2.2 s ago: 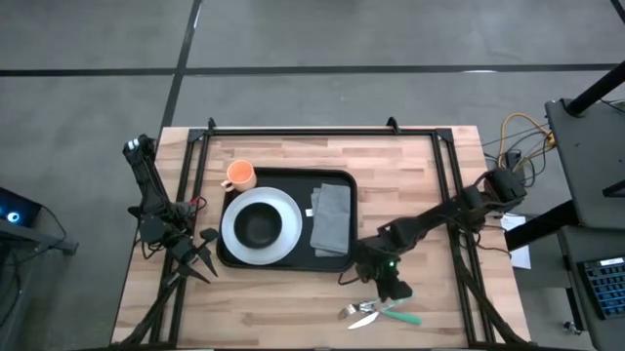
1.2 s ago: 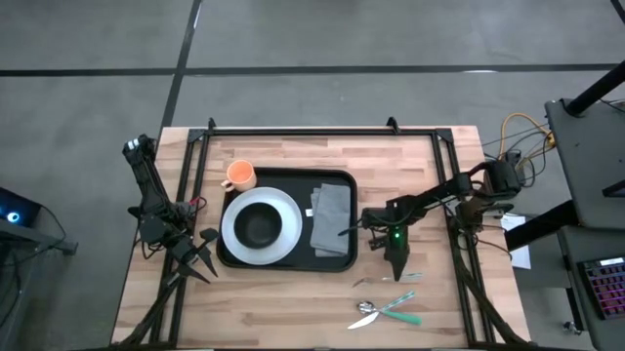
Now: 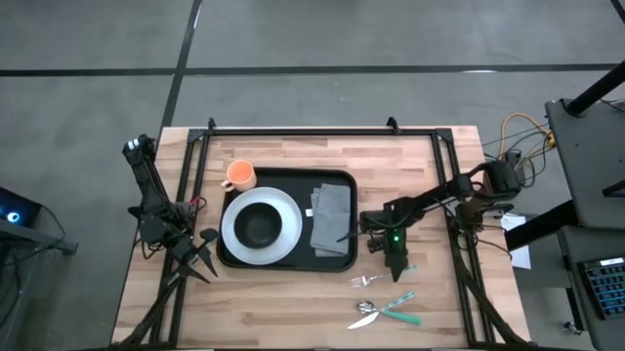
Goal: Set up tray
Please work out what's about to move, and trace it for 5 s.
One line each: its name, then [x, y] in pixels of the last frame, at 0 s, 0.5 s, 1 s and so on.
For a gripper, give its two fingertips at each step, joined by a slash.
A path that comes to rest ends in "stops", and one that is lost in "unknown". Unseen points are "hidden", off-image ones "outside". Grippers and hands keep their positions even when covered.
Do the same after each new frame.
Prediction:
fork with patterned teal handle: [384, 276] [385, 275] [385, 277] [385, 277] [383, 276] [376, 277] [366, 270] [357, 252] [349, 233] [340, 223] [331, 223]
robot's right gripper: [394, 281]/[394, 277] [398, 279]/[396, 272] [397, 275]/[394, 269] [395, 275]/[393, 268] [395, 273]/[395, 272] [386, 278]/[386, 278] [366, 272]/[367, 272] [359, 258]/[359, 258] [357, 241]/[357, 241] [340, 227]/[340, 227] [331, 231]/[331, 231]

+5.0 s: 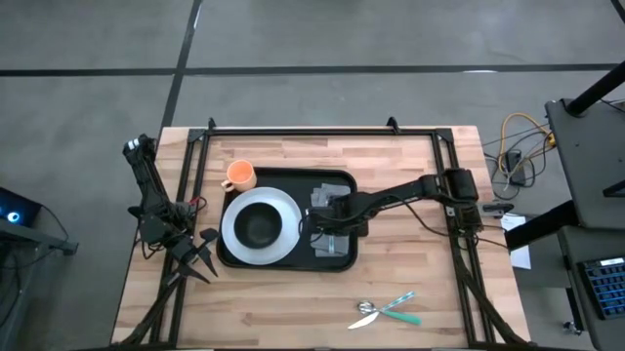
robot's right gripper: [331, 231]/[331, 231] [332, 228]/[333, 228] [331, 228]/[334, 228] [325, 228]/[329, 228] [322, 248]/[324, 246] [330, 277]/[332, 274] [358, 302]/[359, 299] [385, 314]/[386, 310] [391, 318]/[392, 314] [393, 322]/[394, 319] [396, 322]/[398, 317]

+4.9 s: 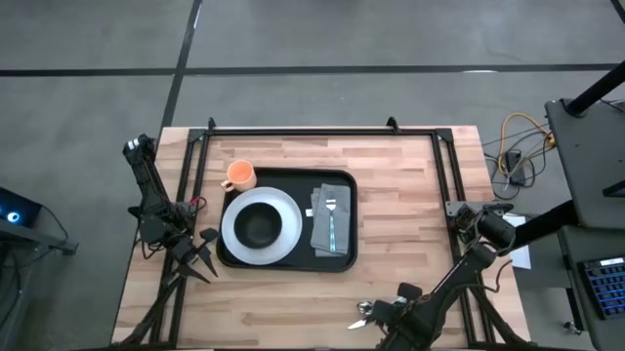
spoon with green handle: [390, 313] [390, 313] [389, 314] [388, 310] [383, 295] [370, 278] [358, 257] [341, 241] [329, 233] [316, 224] [319, 219]
robot's right gripper: [396, 322]/[397, 319] [394, 325]/[396, 315] [395, 324]/[396, 317] [395, 322]/[396, 320] [387, 304]/[389, 302] [373, 287]/[375, 285] [362, 267]/[364, 266] [342, 249]/[344, 248] [331, 240]/[333, 240] [315, 232]/[317, 232] [319, 226]/[320, 226]

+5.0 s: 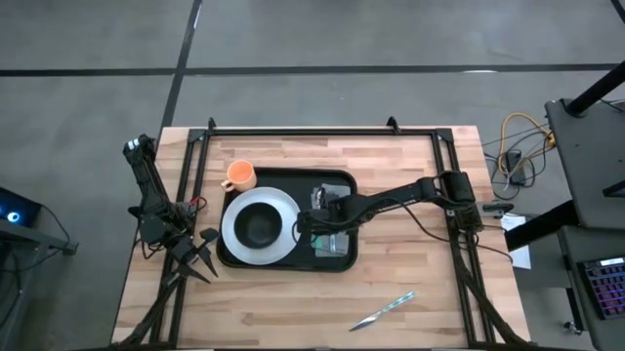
robot's right gripper: [319, 226]/[320, 226] [319, 233]/[321, 233] [319, 232]/[323, 232] [319, 230]/[324, 230] [318, 229]/[325, 229] [321, 228]/[328, 225] [330, 257]/[334, 252] [352, 273]/[354, 266] [364, 291]/[363, 283] [389, 309]/[387, 302] [400, 305]/[398, 300]

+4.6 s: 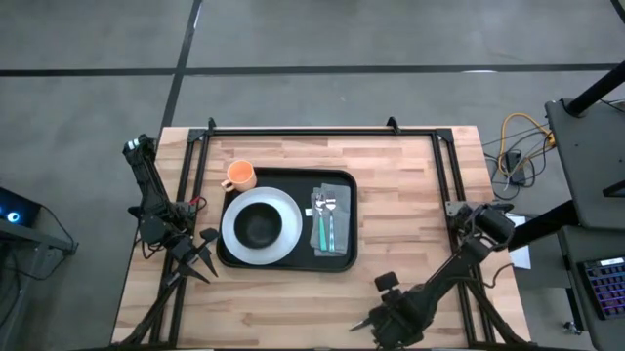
knife with patterned teal handle: [382, 312] [383, 311] [385, 311] [382, 307] [363, 293] [355, 268] [355, 244] [349, 234] [339, 230] [339, 221] [340, 215]
robot's right gripper: [392, 310]/[390, 304] [401, 304]/[399, 299] [400, 305]/[400, 304] [399, 304]/[399, 303] [385, 298]/[385, 297] [370, 278]/[370, 278] [361, 257]/[362, 256] [355, 252]/[356, 252] [340, 248]/[341, 248] [337, 231]/[338, 231] [341, 229]/[343, 229]

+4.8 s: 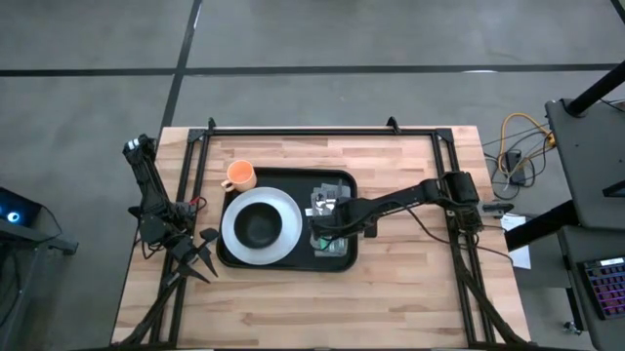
robot's right gripper: [341, 229]/[342, 229] [339, 228]/[345, 228] [321, 224]/[327, 220] [300, 253]/[301, 244] [333, 252]/[331, 244] [380, 240]/[378, 233] [398, 247]/[394, 241] stops

